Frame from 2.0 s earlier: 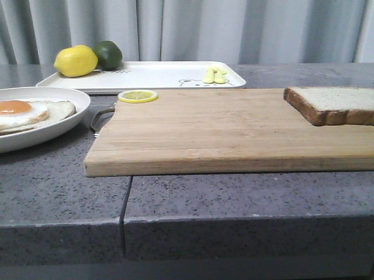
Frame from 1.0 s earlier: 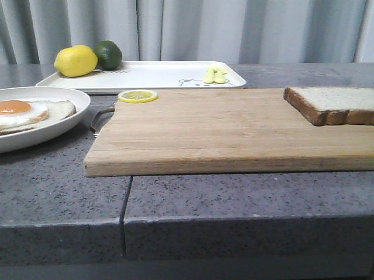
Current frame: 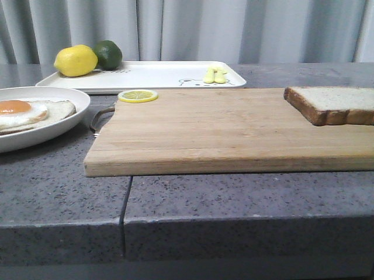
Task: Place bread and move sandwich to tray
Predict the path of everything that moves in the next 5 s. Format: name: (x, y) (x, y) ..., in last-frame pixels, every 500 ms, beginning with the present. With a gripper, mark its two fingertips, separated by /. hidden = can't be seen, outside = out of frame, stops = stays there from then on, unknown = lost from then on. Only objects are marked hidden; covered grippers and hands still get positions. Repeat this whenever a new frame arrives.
bread slice with brown crust: (338, 105) (334, 104) (335, 93) (283, 38) (176, 10) (74, 24) (34, 51) (29, 68) (26, 80) (25, 84) (30, 86)
robot's right gripper: outside outside outside outside outside outside (80, 27)/(86, 34) (69, 53)/(75, 59) (63, 58)/(69, 65) (62, 69)/(67, 76) (51, 62)/(73, 84)

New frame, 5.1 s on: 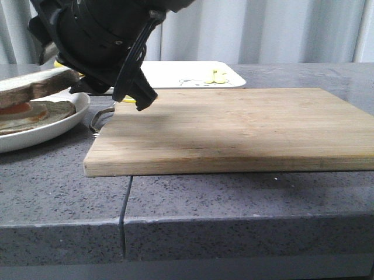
bread slice with brown crust: (32, 87) (34, 97) stops
robot's right gripper: (51, 62)/(76, 86) (54, 61)/(85, 87) outside outside outside outside outside stops

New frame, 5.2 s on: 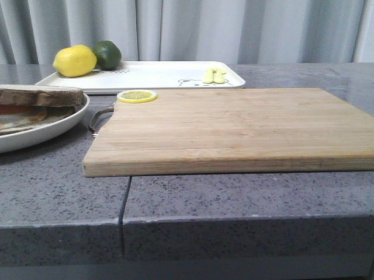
bread slice with brown crust: (34, 96) (34, 96) (34, 96) (32, 94) (31, 92) (35, 71) (44, 11) hidden (116, 7) (139, 24) (143, 39)
round white plate: (30, 118) (30, 118) (30, 118) (29, 117) (27, 115) (30, 97) (42, 35) (64, 9) (115, 25) (137, 43) (141, 57)
fried egg: (16, 114) (16, 114) (16, 114) (15, 112) (13, 109) (18, 89) (29, 34) hidden (117, 17) (139, 36) (143, 51)
pale bread slice: (30, 118) (30, 118) (30, 118) (29, 117) (27, 115) (30, 98) (39, 41) hidden (117, 24) (139, 41) (143, 56)
robot's left gripper: outside outside outside outside outside outside outside outside (88, 19)/(89, 18) (115, 31)/(115, 30) (115, 46)/(116, 45)

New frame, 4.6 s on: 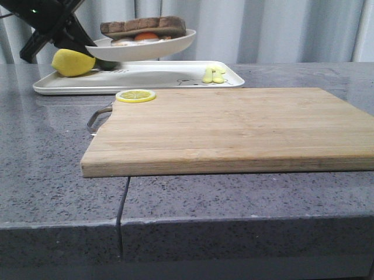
bread slice with brown crust: (144, 27) (143, 41) (144, 49) (145, 53) (144, 55) (143, 56) stops
round white plate: (141, 46) (140, 60) (141, 67) (142, 71) (141, 72) stops
fried egg: (143, 40) (142, 54) (143, 62) (144, 65) (143, 67) stops
pale bread slice: (144, 45) (143, 59) (144, 66) (146, 69) (145, 71) stops
robot's left gripper: (116, 37)/(116, 36) (115, 47)/(116, 46) (121, 60)/(121, 59) (119, 59)/(119, 58) (118, 58)/(119, 57) (117, 60)/(117, 59) (116, 60)/(117, 60) (113, 63)/(121, 55) (106, 52)/(116, 44) outside outside

